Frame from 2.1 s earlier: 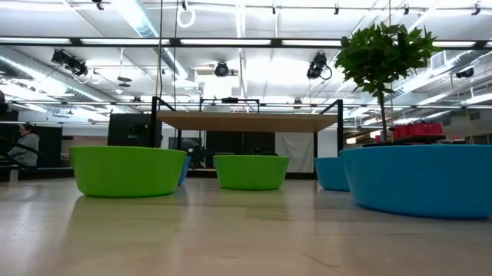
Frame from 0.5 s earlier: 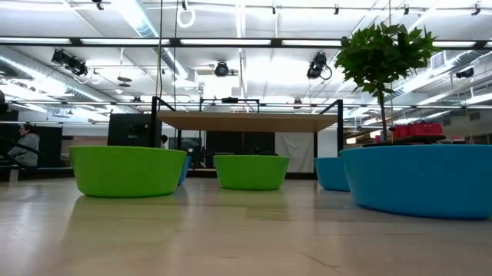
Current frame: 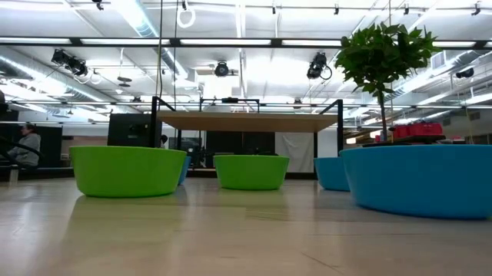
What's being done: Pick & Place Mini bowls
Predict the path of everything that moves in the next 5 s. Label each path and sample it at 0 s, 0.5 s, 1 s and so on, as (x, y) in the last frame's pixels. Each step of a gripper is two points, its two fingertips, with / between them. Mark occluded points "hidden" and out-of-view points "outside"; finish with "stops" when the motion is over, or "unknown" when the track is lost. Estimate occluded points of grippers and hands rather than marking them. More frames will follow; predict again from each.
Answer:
robot's right gripper: outside outside outside outside outside outside outside outside outside outside (368, 24)/(368, 24)

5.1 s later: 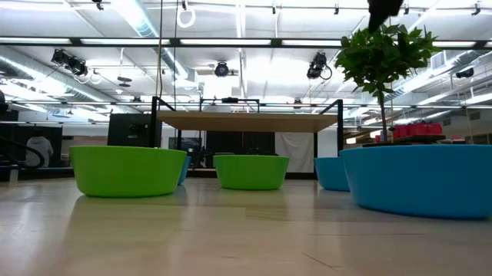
robot's right gripper: (372, 34)/(372, 34) (375, 73)/(375, 74) (376, 101)/(377, 102) (365, 117)/(370, 120) (374, 140)/(384, 143) (370, 152)/(382, 155) (364, 158)/(375, 161) (366, 162)/(375, 165) (368, 163)/(373, 164) stops

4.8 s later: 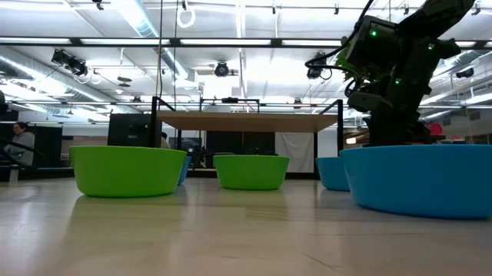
blue mini bowl: (354, 173) (353, 173) (337, 161) (300, 89) (278, 40) (279, 40) (284, 72) (289, 100) (292, 104) stops
robot's right gripper: (370, 164)/(371, 164) (367, 162)/(367, 162) (352, 150)/(352, 150) (315, 91)/(315, 91) (298, 45)/(298, 45) (298, 49)/(298, 49) (301, 81)/(301, 81) (308, 98)/(308, 98) (311, 102)/(311, 102) (309, 101)/(311, 102) (309, 96)/(311, 97)

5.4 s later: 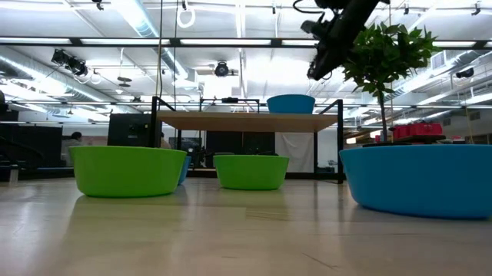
robot's right gripper: (314, 78)/(316, 79) (323, 59)/(324, 60) (346, 57)/(345, 58) (361, 42)/(359, 43) (394, 56)/(391, 57) (433, 59)/(428, 61) (453, 74)/(448, 75) (464, 93)/(460, 94) (452, 88)/(449, 89) (445, 66)/(440, 68) (457, 25)/(448, 28)

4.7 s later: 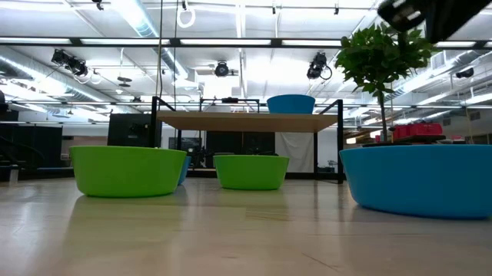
blue mini bowl: (425, 181) (425, 181) (425, 181) (425, 181) (424, 181) (421, 181) (418, 180) (414, 180) (409, 180) (405, 179) (404, 179)
robot's right gripper: (441, 39)/(435, 41) (475, 32)/(455, 36) outside/(470, 42) outside/(479, 73) outside outside outside/(465, 146) outside/(462, 146) outside/(467, 157) (487, 161)/(485, 160) (485, 153)/(484, 153)

